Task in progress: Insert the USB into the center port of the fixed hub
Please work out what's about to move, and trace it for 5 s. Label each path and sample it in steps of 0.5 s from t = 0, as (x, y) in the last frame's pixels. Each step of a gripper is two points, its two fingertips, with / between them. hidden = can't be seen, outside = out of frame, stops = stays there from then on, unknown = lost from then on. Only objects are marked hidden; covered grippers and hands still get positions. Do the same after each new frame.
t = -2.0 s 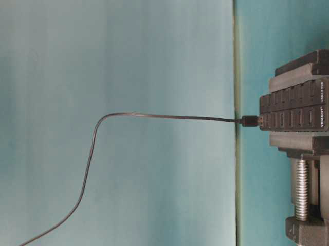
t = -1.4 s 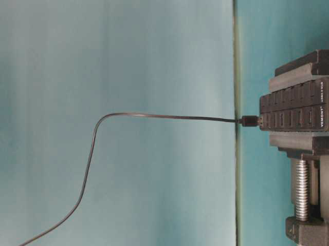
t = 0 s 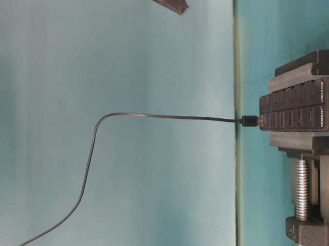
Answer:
robot's right gripper: (185, 12)/(185, 12) (205, 46)/(205, 46) (224, 71)/(224, 71) (231, 83)/(231, 83) (232, 87)/(232, 87) (240, 98)/(230, 96) (243, 112)/(226, 105) (245, 131)/(228, 122) (245, 133)/(228, 123) (245, 130)/(234, 124) (240, 129)/(238, 128)

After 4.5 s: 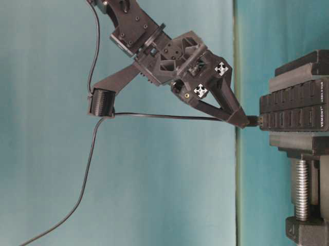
black USB plug with cable: (252, 121) (252, 121) (252, 121) (245, 122) (223, 124) (205, 127) (203, 128) (213, 128) (241, 127) (254, 122) (259, 121)
robot's right gripper: (244, 130)/(233, 124) (241, 129)/(238, 128) (241, 129)/(239, 128) (235, 126)/(233, 125) (209, 128)/(207, 127) (185, 135)/(184, 134) (187, 134)/(186, 133) (195, 136)/(194, 136) (226, 135)/(224, 135) (240, 130)/(238, 129) (244, 129)/(241, 128)

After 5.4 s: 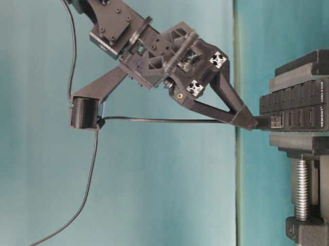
black USB plug with cable: (266, 122) (267, 122) (267, 120) (268, 117) (269, 116) (270, 116) (272, 121) (273, 121) (274, 120) stops
robot's right gripper: (251, 131)/(248, 130) (253, 129)/(251, 128) (257, 125)/(254, 124) (257, 121)/(254, 120) (256, 121)/(253, 120) (257, 120)/(254, 119) (261, 129)/(258, 128) (267, 129)/(264, 128) (271, 124)/(268, 123) (276, 120)/(272, 120) (279, 119)/(275, 118)

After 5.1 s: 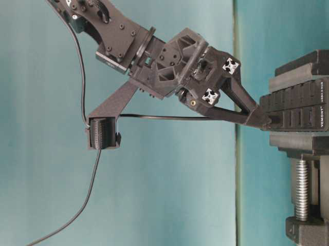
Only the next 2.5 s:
robot's right gripper: (278, 119)/(275, 118) (278, 119)/(274, 118) (298, 116)/(271, 111) (294, 120)/(265, 115) (267, 123)/(243, 117) (218, 94)/(203, 92)

